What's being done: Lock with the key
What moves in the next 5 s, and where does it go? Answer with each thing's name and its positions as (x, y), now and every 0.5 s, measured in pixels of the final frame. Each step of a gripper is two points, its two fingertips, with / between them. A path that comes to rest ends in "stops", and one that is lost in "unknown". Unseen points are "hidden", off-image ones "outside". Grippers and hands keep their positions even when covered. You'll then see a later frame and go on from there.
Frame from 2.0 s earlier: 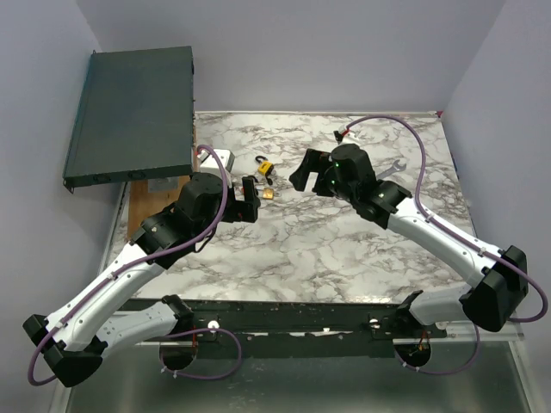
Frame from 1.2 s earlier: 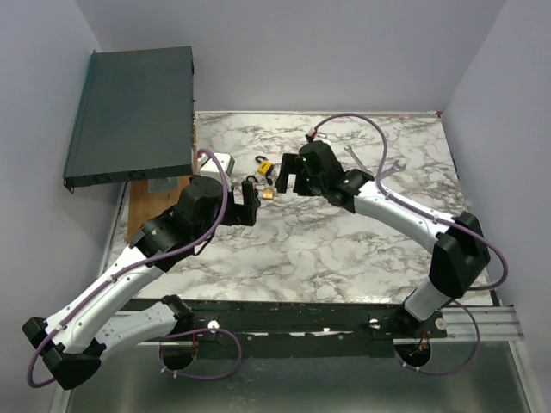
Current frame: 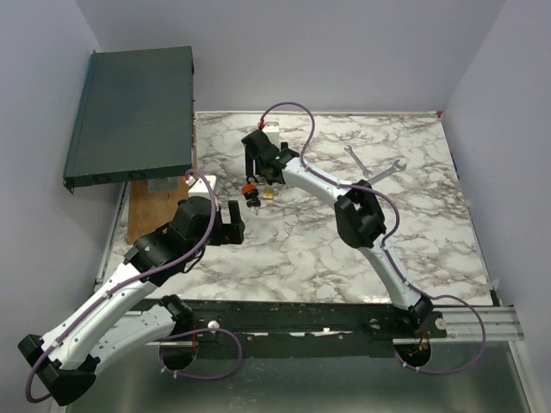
yellow padlock: (265, 167) (265, 167) (265, 167) hidden (287, 170) (292, 179) (295, 206) (297, 212) stops
robot's left gripper: (211, 223)/(243, 225) (210, 225)/(242, 226) (210, 225)/(242, 226) (212, 225)/(244, 226) (223, 206)/(252, 212) (244, 181)/(265, 200) (255, 186)/(266, 211) (274, 192)/(279, 213) (279, 203)/(281, 211) (280, 205)/(282, 217) (280, 207)/(282, 219)
robot's right gripper: (255, 169)/(279, 168) (258, 167)/(278, 168) (259, 170)/(275, 169) (266, 174)/(281, 173) (278, 169)/(295, 168) (283, 184)/(297, 178) (292, 213)/(299, 204) (294, 218)/(299, 210) stops

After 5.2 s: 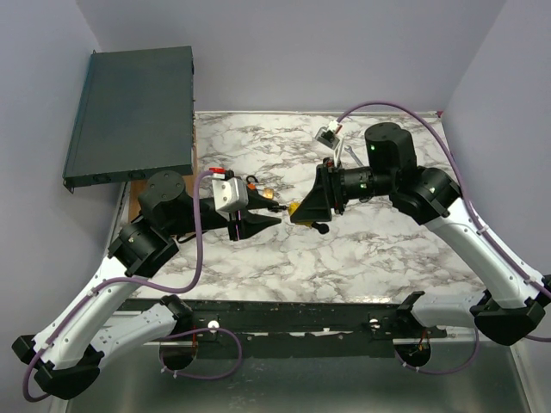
yellow padlock: (294, 212) (294, 211) (295, 210) (295, 206) (287, 190) (287, 186) (288, 185) (288, 186) (286, 192) (285, 198) (287, 203)
robot's left gripper: (279, 207)/(282, 220) (279, 208)/(281, 218) (283, 210)/(283, 212) (283, 204)/(283, 205) (269, 192)/(270, 193) (273, 187)/(273, 188) (271, 188)/(271, 188) (271, 188)/(271, 189) (270, 189)/(270, 190) (263, 197)/(266, 205) (267, 206)/(269, 213)
robot's right gripper: (292, 216)/(298, 209) (292, 215)/(298, 208) (293, 215)/(300, 208) (286, 201)/(299, 188) (310, 196)/(311, 166) (296, 185)/(294, 162) (296, 193)/(292, 171) (293, 198)/(288, 179) (289, 195)/(286, 184) (292, 203)/(290, 194) (294, 206)/(293, 197)

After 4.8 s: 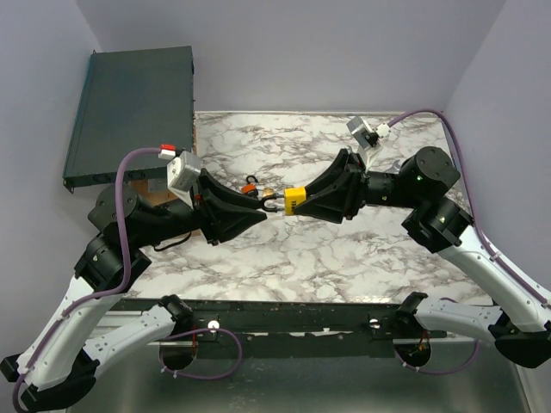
yellow padlock: (287, 201) (288, 205) (289, 206) (288, 207) (285, 205) (281, 207) (281, 209) (283, 214) stops
robot's left gripper: (265, 204)/(267, 212) (268, 206)/(270, 214) (272, 211)/(272, 212) (274, 211)/(274, 212) (272, 204)/(273, 205) (268, 204)/(268, 204) (269, 209)/(269, 210) (272, 216)/(272, 216) (275, 222)/(275, 223) (278, 226)/(278, 226) (281, 223)/(281, 223)
robot's right gripper: (294, 206)/(293, 197) (295, 210)/(293, 201) (295, 212)/(293, 203) (292, 213)/(290, 203) (283, 213)/(282, 203) (278, 214)/(279, 207) (279, 216)/(280, 208) (280, 220)/(282, 213) (282, 223)/(283, 216) (282, 224)/(283, 217) (280, 220)/(281, 212)

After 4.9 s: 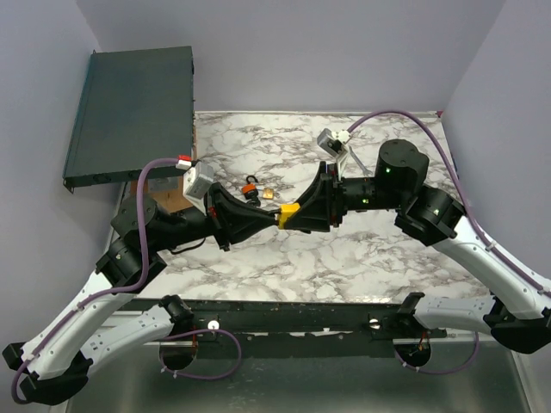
yellow padlock: (287, 215) (288, 213) (286, 211) (276, 215) (265, 231) (262, 233) stops
robot's left gripper: (280, 223)/(281, 224) (283, 222)/(284, 222) (285, 217)/(286, 217) (271, 219)/(271, 220) (260, 233)/(260, 233) (249, 234)/(249, 234) (252, 233)/(252, 233) (251, 232)/(251, 232) (253, 231)/(253, 232) (253, 231)/(253, 232) (249, 228)/(249, 229)
robot's right gripper: (280, 221)/(281, 213) (281, 219)/(282, 212) (281, 215)/(283, 208) (275, 215)/(275, 201) (302, 225)/(298, 192) (284, 235)/(280, 210) (281, 238)/(275, 216) (280, 243)/(275, 222) (278, 238)/(274, 227) (278, 233)/(278, 233) (285, 237)/(285, 237)

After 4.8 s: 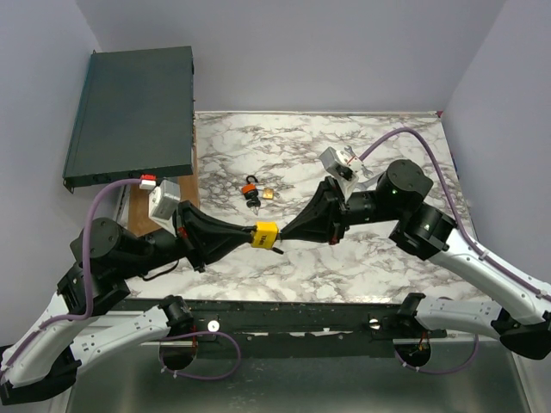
yellow padlock: (261, 234) (260, 229) (260, 224) (262, 224) (262, 223) (259, 222) (253, 222) (277, 203) (315, 200) (357, 207) (369, 226)
robot's left gripper: (252, 231)/(252, 231) (248, 226)/(249, 227) (252, 222)/(252, 223) (253, 222)/(253, 222) (253, 222)/(253, 222) (253, 221)/(253, 221) (242, 221)/(242, 222) (264, 205)/(264, 205) (313, 189)/(313, 189) (353, 199)/(353, 199) (366, 222)/(366, 222)
robot's right gripper: (282, 233)/(282, 233) (288, 246)/(284, 225) (280, 234)/(279, 211) (278, 228)/(276, 208) (276, 233)/(273, 215) (273, 228)/(272, 223) (286, 230)/(286, 225) (285, 200)/(289, 198) (355, 186)/(359, 188) (375, 201)/(378, 204) (387, 221)/(391, 223)

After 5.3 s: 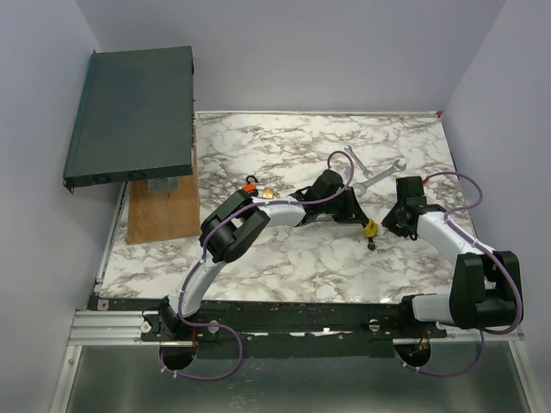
small brass padlock: (268, 194) (268, 194) (268, 194) (268, 194) (268, 194) hidden hidden hidden hidden (292, 184) (294, 188)
robot's left gripper: (365, 220)/(367, 220) (356, 215)/(373, 213) (328, 182)/(352, 183) (250, 178)/(276, 177) (224, 189)/(250, 187) (225, 194)/(250, 192) (225, 194)/(250, 192) (237, 198)/(256, 196) (253, 180)/(268, 189) (270, 178)/(282, 197) (283, 182)/(291, 199)
robot's right gripper: (388, 225)/(391, 228) (379, 224)/(387, 231) (358, 200)/(373, 209) (290, 189)/(306, 192) (268, 187)/(283, 187) (261, 191)/(277, 190) (266, 192)/(274, 192) (283, 204)/(291, 203) (288, 188)/(296, 187) (296, 185)/(305, 182) (297, 189)/(305, 187)

